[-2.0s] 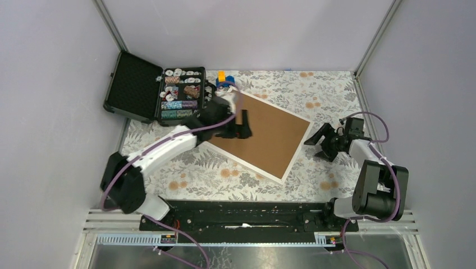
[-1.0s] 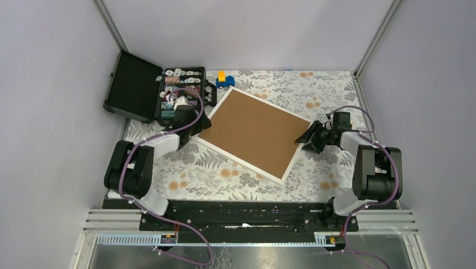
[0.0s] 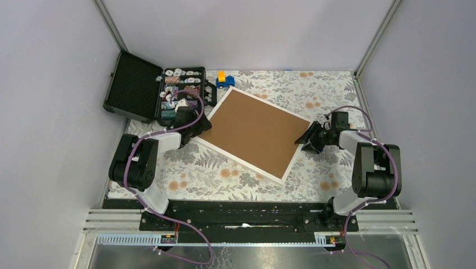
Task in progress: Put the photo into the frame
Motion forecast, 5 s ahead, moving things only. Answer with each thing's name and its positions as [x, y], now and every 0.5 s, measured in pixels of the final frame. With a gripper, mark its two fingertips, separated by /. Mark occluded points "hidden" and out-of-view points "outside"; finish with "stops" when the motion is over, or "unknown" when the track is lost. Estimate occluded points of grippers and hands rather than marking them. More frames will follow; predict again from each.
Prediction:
white picture frame with brown backing: [256, 132] [255, 131] [254, 130] [257, 132] [261, 134] [261, 134] [261, 134] [261, 136] [261, 139] [262, 146] [257, 140]
robot's left gripper: [194, 132]/[210, 124] [195, 132]/[211, 124] [195, 132]/[211, 124] [199, 136]/[215, 128] [203, 138]/[220, 130] [222, 167]/[239, 159] [225, 164]/[241, 155] [225, 162]/[241, 154] [223, 162]/[240, 155] [219, 154]/[237, 149] [220, 124]/[238, 120]
robot's right gripper: [295, 142]/[301, 148] [295, 139]/[302, 145] [290, 136]/[296, 142] [288, 139]/[301, 147] [283, 102]/[299, 108] [276, 105]/[290, 111] [274, 103]/[286, 109] [271, 104]/[282, 111] [272, 112]/[284, 116] [278, 131]/[293, 134] [275, 140]/[290, 145]

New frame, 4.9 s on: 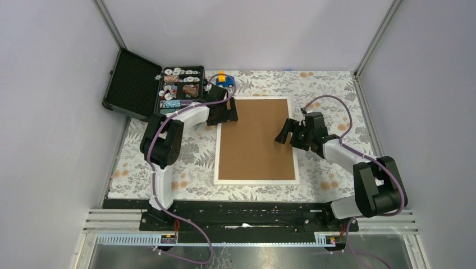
robot's left gripper: [220, 124]/[238, 121] [230, 121]/[247, 120] [219, 134]/[237, 131] [223, 135]/[239, 131] [225, 134]/[241, 130] [225, 134]/[241, 130] [228, 134]/[244, 129] [216, 130]/[233, 127] [217, 148]/[233, 143] [215, 146]/[231, 143] [218, 147]/[228, 143]
robot's right gripper: [275, 140]/[290, 144] [279, 140]/[296, 146] [287, 139]/[299, 146] [287, 136]/[299, 143] [285, 137]/[296, 145] [291, 126]/[305, 134] [280, 123]/[293, 131] [281, 130]/[296, 137] [274, 134]/[290, 140] [299, 136]/[311, 143] [299, 150]/[303, 153]

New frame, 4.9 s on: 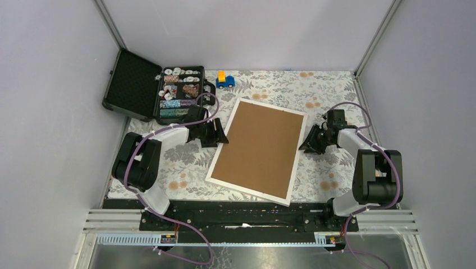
robot's right gripper: [300, 148]/[304, 151] [297, 154]/[299, 156] [296, 151]/[298, 153] [294, 145]/[298, 146] [291, 146]/[297, 143] [288, 147]/[303, 150] [297, 163]/[302, 165] [294, 168]/[299, 170] stops

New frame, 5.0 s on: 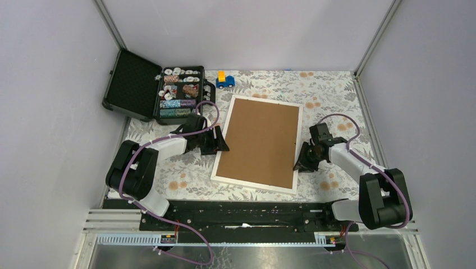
robot's right gripper: [293, 169]/[297, 171] [293, 170]/[298, 171] [269, 159]/[284, 158] [304, 117]/[313, 121] [304, 119]/[310, 122] [302, 118]/[307, 121] [300, 118]/[305, 121] [296, 116]/[301, 118] [290, 110]/[295, 112] [288, 109]/[293, 109] [285, 110]/[291, 108]

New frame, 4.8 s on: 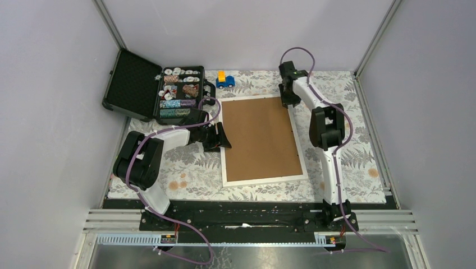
white picture frame with brown backing: [260, 138] [260, 138] [262, 139] [268, 140] [275, 142] [278, 143] [278, 143] [277, 143] [271, 145] [265, 146] [260, 148]
robot's left gripper: [221, 150]/[231, 147] [221, 150]/[231, 147] [221, 151]/[233, 146] [230, 156]/[243, 153] [254, 178]/[268, 177] [288, 192]/[303, 196] [225, 127]/[243, 124] [220, 136]/[238, 133] [201, 156]/[220, 152] stops
robot's right gripper: [286, 109]/[292, 108] [267, 115]/[276, 111] [288, 117]/[309, 120] [303, 140]/[321, 147] [295, 124]/[312, 130] [282, 106]/[296, 112] [324, 114]/[340, 126] [319, 142]/[334, 156] [298, 140]/[312, 150] [315, 143]/[323, 151] [315, 146]/[321, 152]

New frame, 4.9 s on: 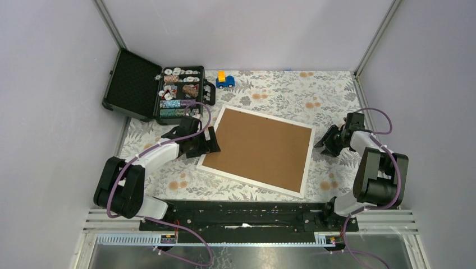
robot's left gripper: [202, 154]/[220, 150] [204, 153]/[222, 149] [204, 153]/[222, 149] [204, 153]/[222, 149] [204, 153]/[221, 149] [205, 153]/[222, 149] [204, 146]/[222, 142] [269, 157]/[275, 157] [280, 158]/[285, 158] stops

